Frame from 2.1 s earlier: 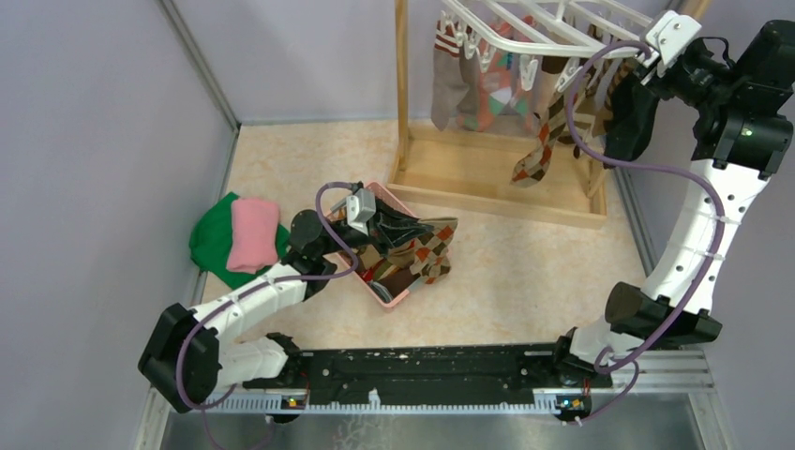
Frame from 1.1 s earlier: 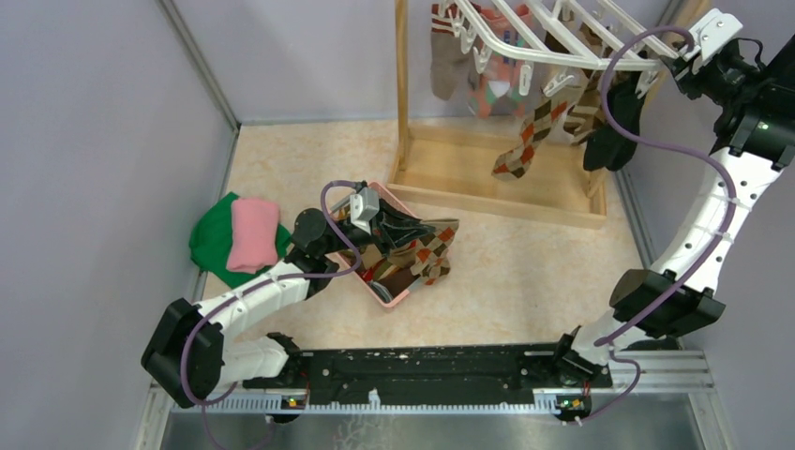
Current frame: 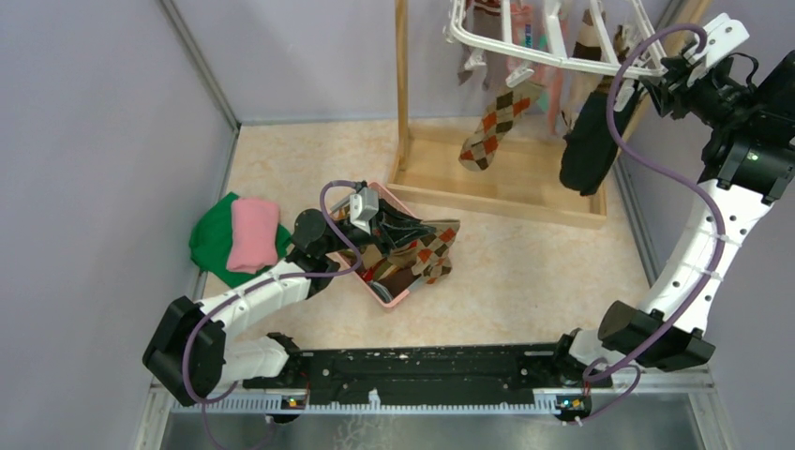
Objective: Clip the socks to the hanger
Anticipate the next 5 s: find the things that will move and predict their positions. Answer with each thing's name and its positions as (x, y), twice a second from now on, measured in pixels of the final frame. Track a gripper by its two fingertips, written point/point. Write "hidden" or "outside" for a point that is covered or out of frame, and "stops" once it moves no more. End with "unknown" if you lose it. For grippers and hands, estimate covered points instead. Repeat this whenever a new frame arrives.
robot's right gripper: (641, 74)/(659, 60) (675, 64)/(697, 53) (673, 47)/(693, 36) (656, 50)/(671, 42) (654, 52)/(683, 37) (619, 58)/(650, 27) (612, 68)/(632, 49) (627, 56)/(646, 41) (631, 46)/(650, 33) (650, 49)/(673, 34) (651, 65)/(687, 41)

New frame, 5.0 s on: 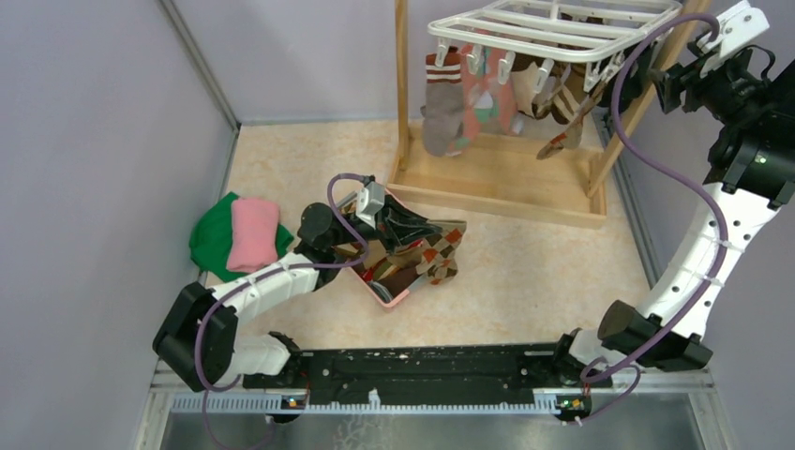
brown argyle sock: (440, 249) (450, 240) (480, 241) (499, 226) (516, 211) (523, 205) (526, 210) (523, 215) (515, 221) (512, 223) (509, 228)
robot's left gripper: (442, 228)/(442, 228) (450, 219)/(450, 219) (482, 215)/(482, 215) (508, 204)/(508, 204) (517, 188)/(517, 188) (529, 184)/(529, 184) (530, 189)/(530, 189) (527, 201)/(527, 201) (518, 203)/(518, 203) (516, 203)/(516, 203) (522, 196)/(522, 197)
robot's right gripper: (649, 68)/(685, 44) (595, 134)/(620, 105) (548, 212)/(565, 174) (567, 183)/(591, 145) (589, 133)/(620, 111) (594, 120)/(621, 100) (558, 192)/(582, 154) (540, 223)/(557, 182) (526, 226)/(533, 195) (528, 215)/(530, 205) (519, 220)/(519, 219)

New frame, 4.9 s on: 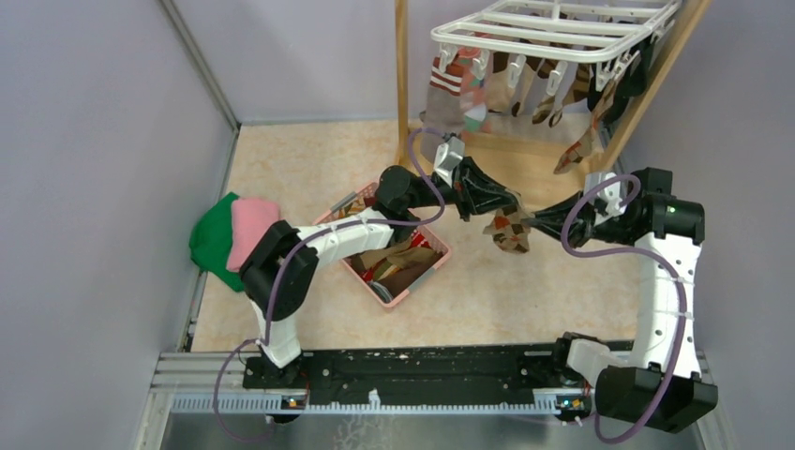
brown argyle sock: (509, 225) (506, 242) (505, 248) (501, 241) (508, 248) (540, 224) (541, 228) stops
robot's left gripper: (519, 196)/(519, 196) (530, 201)/(527, 210) (534, 202)/(532, 210) (492, 177)/(500, 190) (478, 165)/(487, 183) (530, 125)/(540, 152) (575, 104)/(601, 126) (581, 84)/(615, 99) (584, 78)/(617, 90) (592, 76)/(621, 87) (589, 69)/(616, 79)
robot's right gripper: (521, 218)/(521, 217) (517, 222)/(517, 221) (515, 227)/(515, 225) (514, 230)/(514, 229) (525, 224)/(525, 223) (552, 210)/(553, 209) stops

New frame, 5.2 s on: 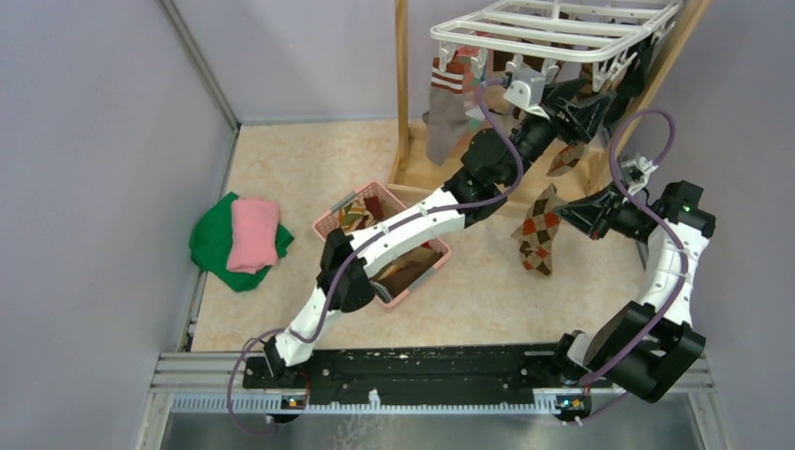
brown argyle sock: (538, 231) (538, 230) (538, 230) (538, 231) (526, 235) (509, 244) (504, 248) stops
white clip hanger: (556, 30) (554, 27) (555, 27) (556, 29) (556, 28) (556, 29) (556, 29) (556, 28) (549, 34) (518, 46) (493, 55)
wooden stand: (515, 109) (515, 109) (515, 109) (515, 109) (515, 109) (515, 109) (515, 109) (515, 109) (511, 110) (491, 115) (471, 120)
pink basket of socks: (381, 245) (381, 245) (381, 245) (381, 245) (381, 245) (381, 245) (381, 245) (381, 245) (379, 247) (372, 258) (369, 267)
robot's left gripper: (584, 79)/(612, 90) (550, 54)/(581, 65) (544, 55)/(576, 67) (562, 64)/(594, 81) (527, 163)/(540, 200) (436, 199)/(447, 227) (370, 102)/(399, 117) (392, 85)/(419, 98) (399, 91)/(403, 92) (365, 112)/(371, 113) (332, 131)/(352, 130)
robot's right gripper: (555, 208)/(555, 207) (555, 208)/(555, 207) (555, 208)/(555, 207) (555, 208)/(555, 207) (540, 215)/(541, 214) (514, 228)/(514, 227) stops

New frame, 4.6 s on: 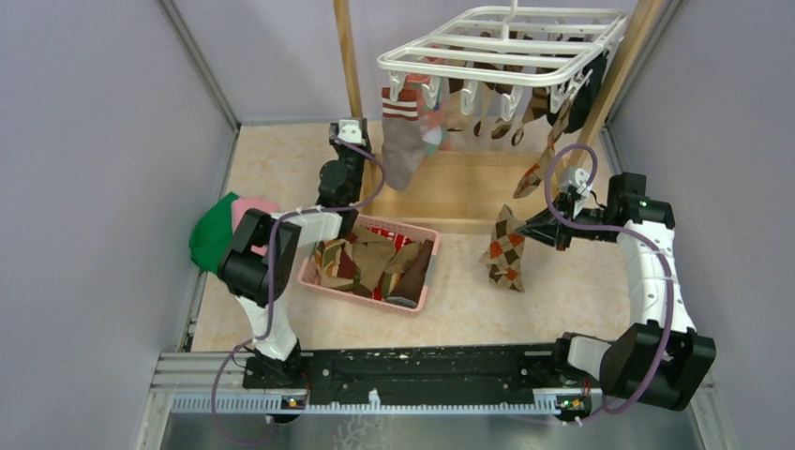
brown argyle sock: (504, 250) (504, 250) (507, 250) (511, 251) (512, 251) (512, 251) (512, 251) (512, 252) (512, 253) (506, 234) (520, 204)
white clip hanger: (504, 51) (488, 56) (494, 52) (489, 56) (490, 56) (492, 55) (489, 55) stops
robot's left gripper: (357, 119)/(363, 119) (319, 130)/(354, 127) (347, 143)/(371, 154) (494, 175)/(513, 206) (539, 131)/(584, 159) (526, 98)/(573, 110) (531, 98)/(571, 104) (526, 88)/(563, 91) (538, 86)/(553, 88) (541, 93)/(552, 95) (538, 93)/(548, 95)
robot's right gripper: (515, 229)/(515, 228) (515, 229)/(515, 228) (516, 227)/(516, 226) (519, 223)/(519, 222) (519, 223)/(519, 222) (517, 226)/(518, 225) (517, 227)/(517, 226) (517, 228)/(517, 227) (516, 230)/(516, 229) (517, 218)/(517, 217) (546, 175)/(546, 174)

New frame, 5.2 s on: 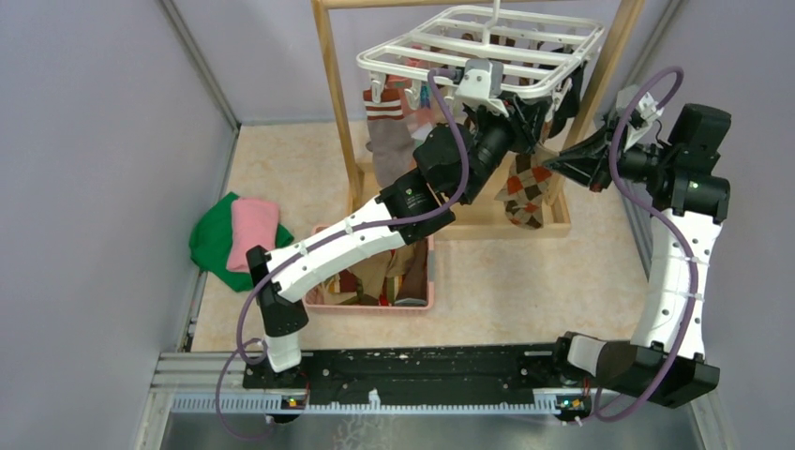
robot's right gripper: (543, 160)/(544, 159) (550, 137)/(551, 136) (551, 131)/(551, 130) (544, 136)/(544, 135) (546, 134)/(547, 133) (545, 140)/(545, 139) (544, 139)/(545, 138) (546, 139)/(547, 138) (545, 165)/(546, 164) (552, 146)/(553, 145) (543, 148)/(544, 147)

